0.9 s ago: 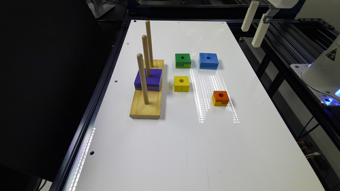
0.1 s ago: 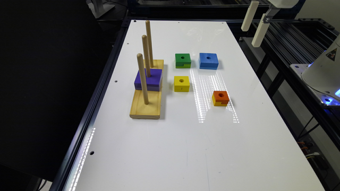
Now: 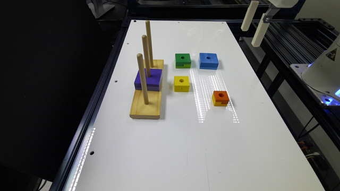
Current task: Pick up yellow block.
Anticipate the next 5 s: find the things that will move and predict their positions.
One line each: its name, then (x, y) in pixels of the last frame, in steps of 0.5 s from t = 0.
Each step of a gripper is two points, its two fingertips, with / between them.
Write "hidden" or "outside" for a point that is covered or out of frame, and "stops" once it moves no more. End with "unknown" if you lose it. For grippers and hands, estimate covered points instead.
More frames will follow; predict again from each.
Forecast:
white robot gripper: (256, 46)/(245, 30) (253, 43)/(242, 27) (249, 43)/(239, 27) (228, 43)/(220, 27) (218, 43)/(212, 28) (208, 42)/(203, 27) (198, 45)/(194, 29) (197, 47)/(193, 31) (195, 61)/(191, 44) (192, 67)/(188, 50) (191, 68)/(188, 51)

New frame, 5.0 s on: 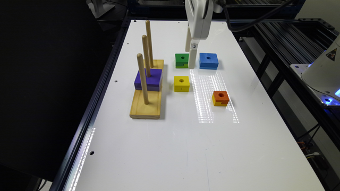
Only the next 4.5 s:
yellow block: (182, 84) (182, 84) (182, 84) (182, 84) (182, 84) (182, 84) (182, 83) (182, 83) (182, 80) (183, 68)
white robot gripper: (191, 68)/(188, 51) (189, 80)/(185, 63) (189, 81)/(185, 63) (188, 87)/(184, 69) (184, 86)/(181, 68) (183, 88)/(181, 71) (182, 91)/(180, 75) (180, 93)/(180, 79) (180, 89)/(180, 75) (181, 78)/(180, 64)

